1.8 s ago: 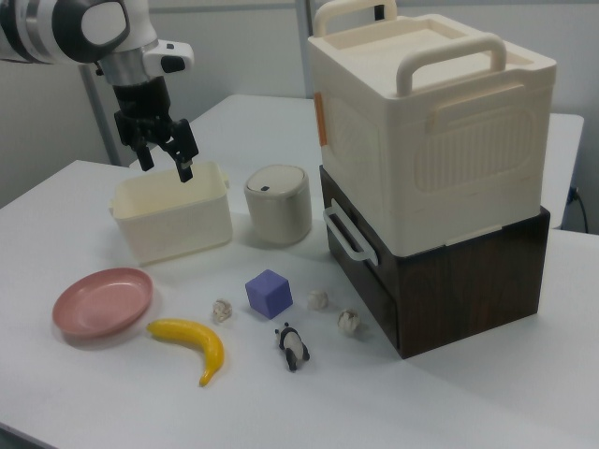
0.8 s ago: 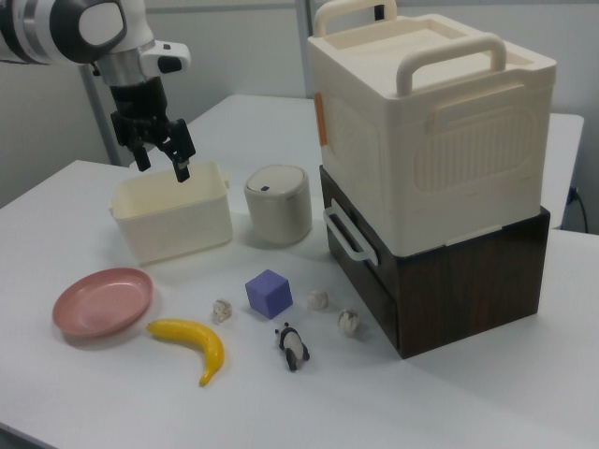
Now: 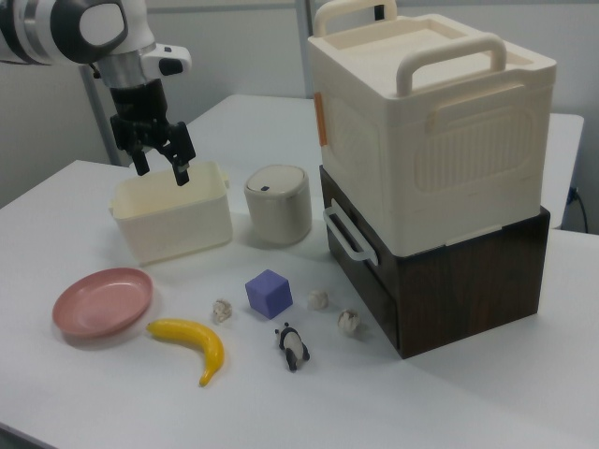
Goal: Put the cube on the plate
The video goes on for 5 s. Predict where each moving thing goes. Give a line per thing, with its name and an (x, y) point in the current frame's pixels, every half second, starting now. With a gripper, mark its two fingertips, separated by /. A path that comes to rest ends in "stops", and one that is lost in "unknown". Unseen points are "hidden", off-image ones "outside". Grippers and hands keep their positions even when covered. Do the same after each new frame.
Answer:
purple cube: (269, 294) (269, 294) (269, 294) (269, 294) (269, 294) (269, 294) (269, 294) (268, 293) (268, 292) (268, 291) (241, 284)
gripper: (183, 184)/(147, 175) (178, 195)/(142, 187) (189, 188)/(153, 181) (208, 193)/(172, 185) (230, 215)/(196, 209) (268, 260)/(235, 255) (277, 276)/(244, 271) (279, 293)/(249, 286) (281, 299)/(250, 293) (278, 308)/(257, 303) (259, 284)/(242, 281)

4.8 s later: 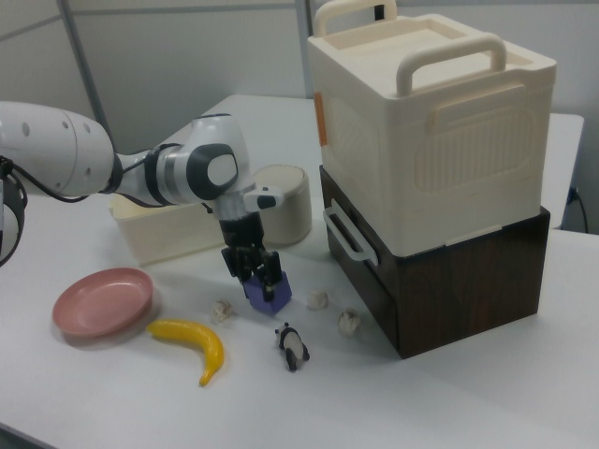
purple cube: (268, 291) (201, 273) (135, 256) (111, 266) (100, 285) (90, 303) stops
gripper: (271, 302)/(253, 298) (216, 256)/(199, 253) (134, 256)/(118, 256) (105, 272)/(89, 273) (103, 271)/(78, 272) (106, 265)/(81, 265) (154, 217)/(133, 212) (197, 177)/(172, 163) (193, 174)/(167, 158) (203, 177)/(177, 161) (206, 175)/(179, 160)

